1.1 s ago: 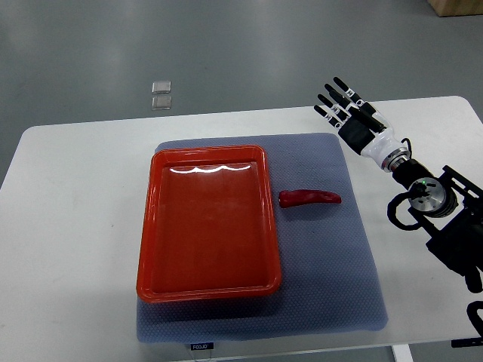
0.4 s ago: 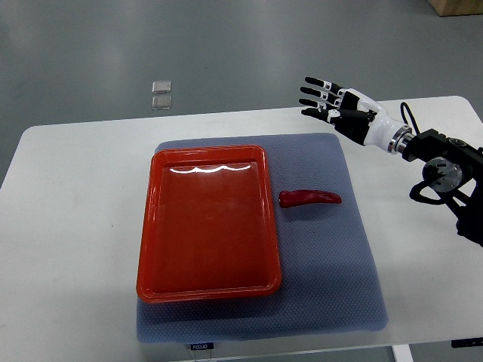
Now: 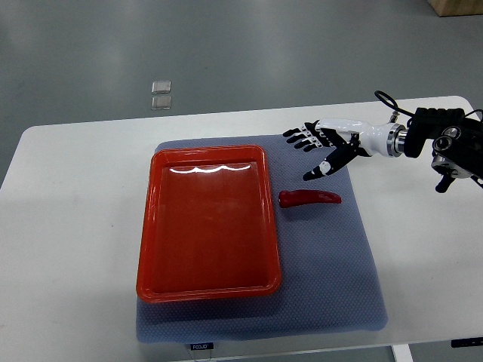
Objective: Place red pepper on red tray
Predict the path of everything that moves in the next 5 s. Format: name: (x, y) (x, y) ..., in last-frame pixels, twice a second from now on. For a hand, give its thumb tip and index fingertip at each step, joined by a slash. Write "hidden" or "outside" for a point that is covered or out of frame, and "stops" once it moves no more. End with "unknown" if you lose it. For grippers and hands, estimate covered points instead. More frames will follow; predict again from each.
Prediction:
red pepper: (309, 198) (309, 198) (309, 198) (309, 198) (309, 198) (310, 198) (299, 186) (268, 155) (214, 188) (209, 211) (213, 217)
black and white robot hand: (304, 178)/(284, 134) (309, 199)/(286, 155) (309, 206)/(288, 166) (309, 209)/(290, 175) (308, 208)/(290, 182) (310, 206)/(293, 188) (299, 193)/(281, 178) (271, 163)/(252, 148) (217, 195)/(198, 182) (210, 217)/(191, 204) (211, 190)/(194, 147)

